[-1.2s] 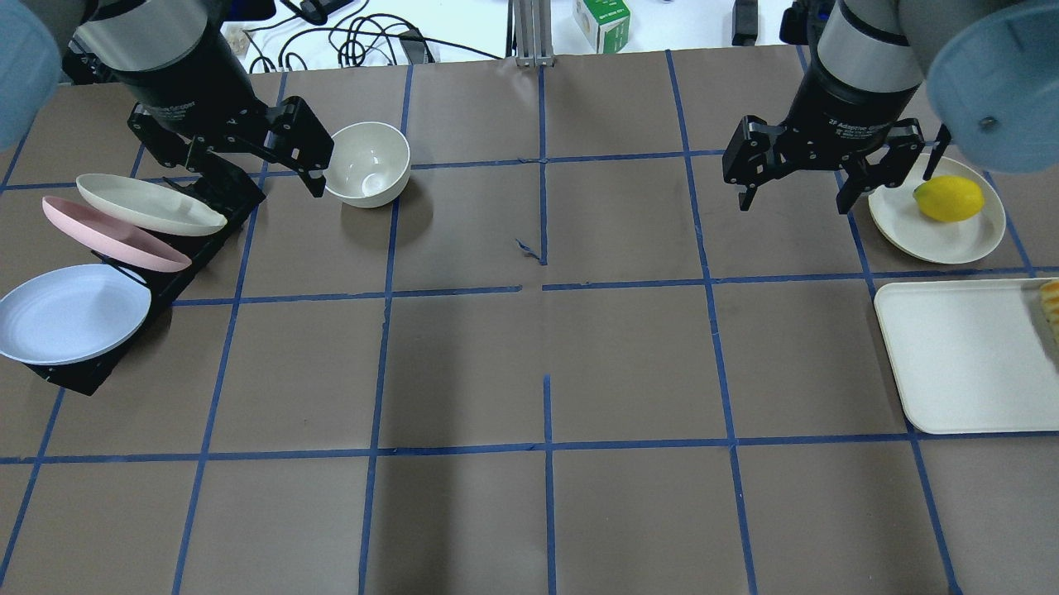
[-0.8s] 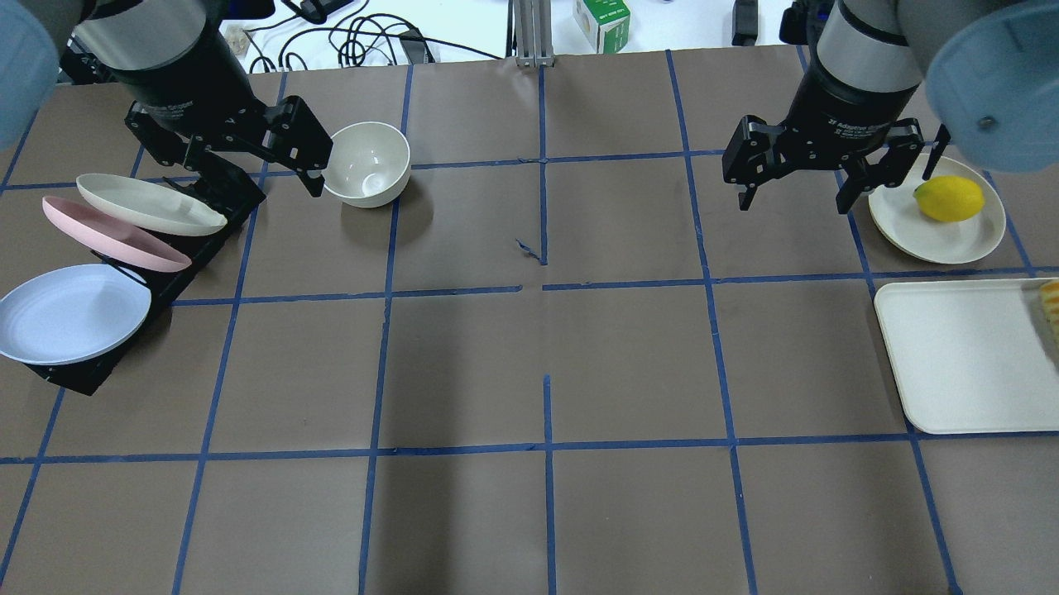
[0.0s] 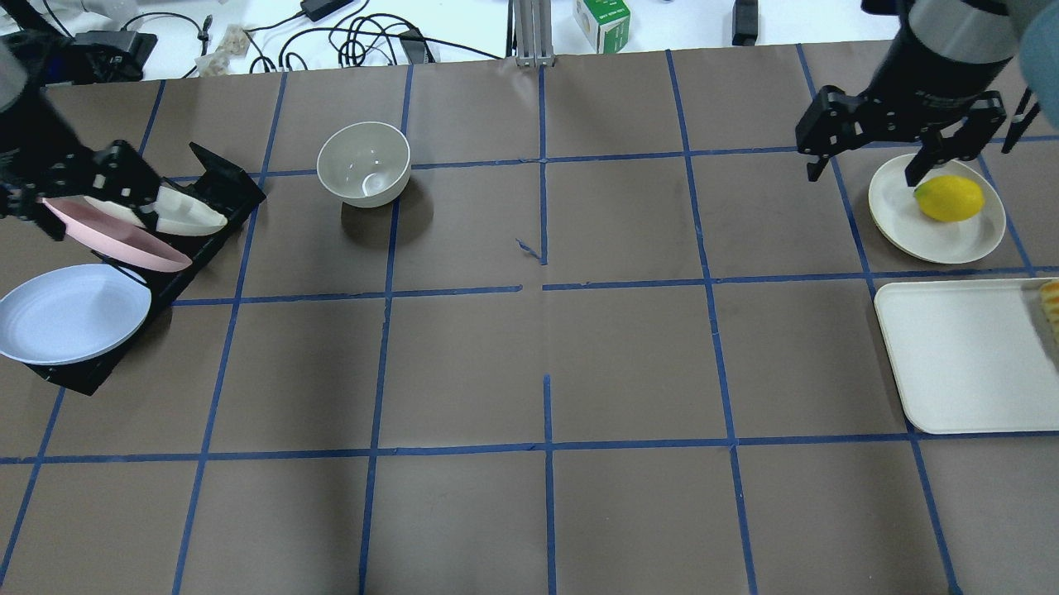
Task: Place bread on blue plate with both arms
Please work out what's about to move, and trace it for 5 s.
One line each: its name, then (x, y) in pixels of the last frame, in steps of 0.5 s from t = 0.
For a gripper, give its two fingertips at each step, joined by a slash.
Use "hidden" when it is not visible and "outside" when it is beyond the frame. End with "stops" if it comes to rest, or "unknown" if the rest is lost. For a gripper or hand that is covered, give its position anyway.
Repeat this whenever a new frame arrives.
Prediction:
blue plate: (73, 314) (73, 314) (73, 314) (73, 314) (72, 316) (70, 319) (67, 322) (51, 322) (26, 330) (149, 292) (314, 249)
striped golden bread: (1056, 311) (1056, 311) (1056, 311) (1056, 311) (1056, 311) (1056, 311) (1056, 312) (1056, 314) hidden hidden (961, 215)
robot's left gripper: (47, 242)/(134, 232) outside outside outside/(12, 334) outside/(14, 347) outside outside outside outside (45, 322)/(45, 322) (248, 264)/(248, 264)
robot's right gripper: (817, 175)/(908, 180) (984, 179)/outside outside outside outside outside (1048, 324)/outside outside outside outside (952, 209)/(961, 211)

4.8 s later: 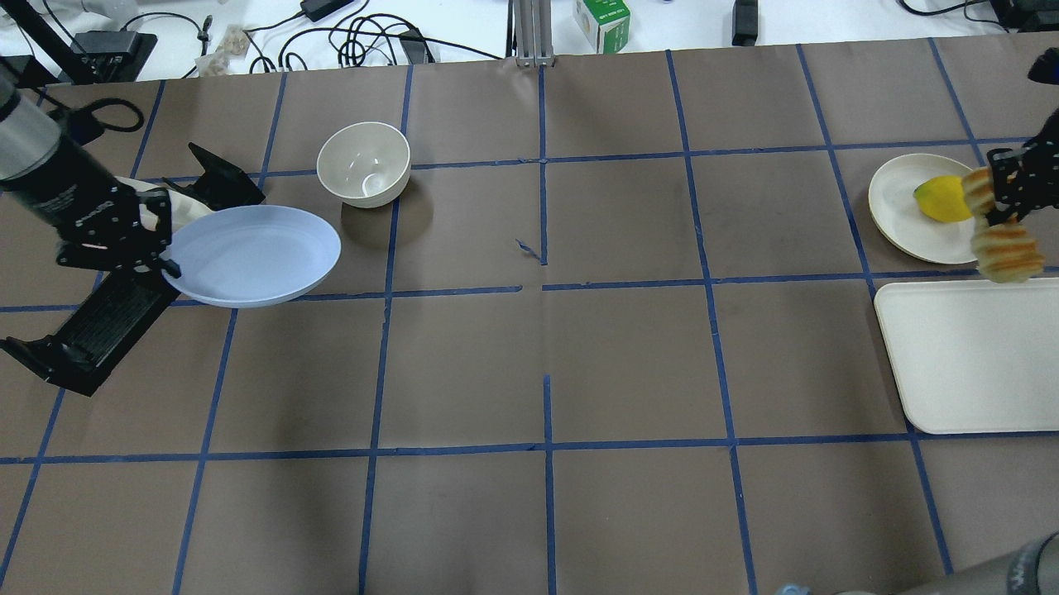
blue plate: (252, 256) (409, 247) (518, 281) (536, 301) stops
striped golden bread: (999, 226) (896, 199) (790, 183) (714, 197) (634, 228) (584, 261) (557, 291) (537, 314) (540, 312) stops
robot's left gripper: (174, 282)/(174, 282) (378, 276)/(378, 276) (456, 298)/(456, 298) (477, 314)/(477, 314) (426, 293)/(471, 284) (359, 236)/(427, 227) (266, 204)/(345, 199) (253, 194)/(337, 191) (261, 197)/(347, 193) stops
robot's right gripper: (996, 224)/(1004, 225) (877, 186)/(886, 188) (789, 176)/(798, 178) (714, 181)/(722, 183) (631, 216)/(639, 217) (560, 242)/(566, 243) (542, 282)/(549, 283) (532, 301)/(540, 302) (519, 297)/(559, 306) (519, 268)/(580, 283) (607, 202)/(677, 216)

